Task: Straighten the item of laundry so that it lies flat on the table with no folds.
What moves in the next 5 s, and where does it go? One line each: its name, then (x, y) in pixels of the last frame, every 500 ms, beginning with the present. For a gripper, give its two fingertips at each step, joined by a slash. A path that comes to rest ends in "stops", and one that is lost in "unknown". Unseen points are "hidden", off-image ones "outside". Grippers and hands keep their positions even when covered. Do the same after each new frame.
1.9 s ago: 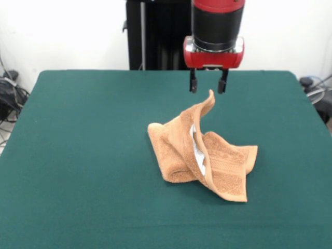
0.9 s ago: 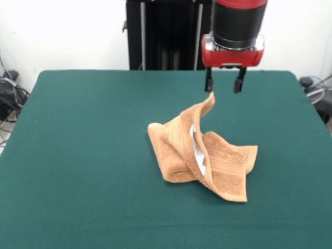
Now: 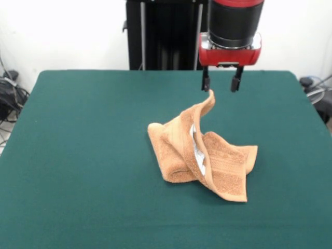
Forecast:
gripper: (232, 90)/(211, 90) (226, 93)/(205, 94) (222, 99)/(202, 99) (214, 100)/(209, 100) (212, 100)/(212, 100) (211, 100)/(211, 100) (207, 95)/(207, 95) (204, 88)/(204, 88) (207, 89)/(207, 89) (209, 89)/(209, 89) (213, 84)/(213, 84)

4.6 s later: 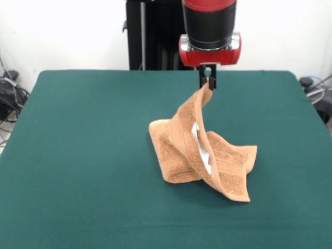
orange towel: (201, 149) (202, 147) (201, 145) (199, 140) (195, 142) (195, 146) (196, 149) (196, 150) (195, 152) (194, 154) (193, 155)
gripper: (212, 86)/(212, 86) (208, 83)/(208, 83) (205, 74)/(205, 74) (193, 70)/(193, 70) (184, 78)/(184, 78) (188, 87)/(188, 87) (192, 92)/(192, 92) (190, 96)/(190, 96) (184, 103)/(184, 103) (177, 108)/(177, 108) (175, 117)/(175, 117)

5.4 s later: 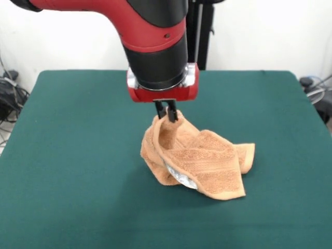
orange towel: (193, 156) (192, 155) (192, 156) (193, 157) (191, 156) (187, 154) (186, 154) (185, 154) (184, 154) (182, 153) (180, 153)
gripper: (172, 120)/(172, 120) (157, 128)/(157, 128) (157, 134)/(157, 134) (160, 140)/(160, 140) (152, 140)/(152, 140) (140, 141)/(140, 141) (139, 148)/(139, 148) (138, 152)/(138, 152) (135, 156)/(135, 156) (128, 157)/(128, 157) (125, 161)/(125, 161)

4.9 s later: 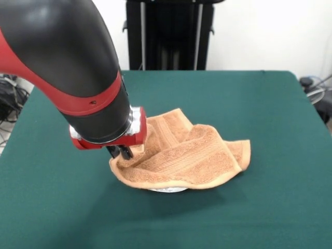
gripper: (125, 160)/(125, 160) (124, 161)/(124, 161) (136, 159)/(112, 163) (135, 158)/(112, 162) (148, 159)/(123, 164) (167, 147)/(144, 152) (180, 123)/(158, 128) (192, 114)/(171, 120) (205, 110)/(185, 116) (218, 109)/(199, 114) (228, 110)/(208, 115)

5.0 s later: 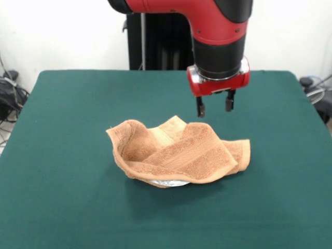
gripper: (228, 110)/(208, 115) (222, 112)/(202, 117) (220, 114)/(202, 118) (220, 112)/(201, 116) (219, 109)/(200, 112) (222, 115)/(202, 118) (221, 127)/(201, 131) (224, 132)/(205, 136) (224, 133)/(206, 137) (225, 133)/(206, 137) (234, 137)/(214, 141)

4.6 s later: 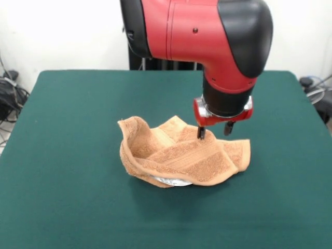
gripper: (225, 133)/(206, 137) (233, 137)/(213, 141) (247, 134)/(227, 139) (253, 133)/(233, 138) (248, 137)/(229, 142) (249, 139)/(230, 144) (251, 141)/(232, 146) (250, 148)/(231, 152) stops

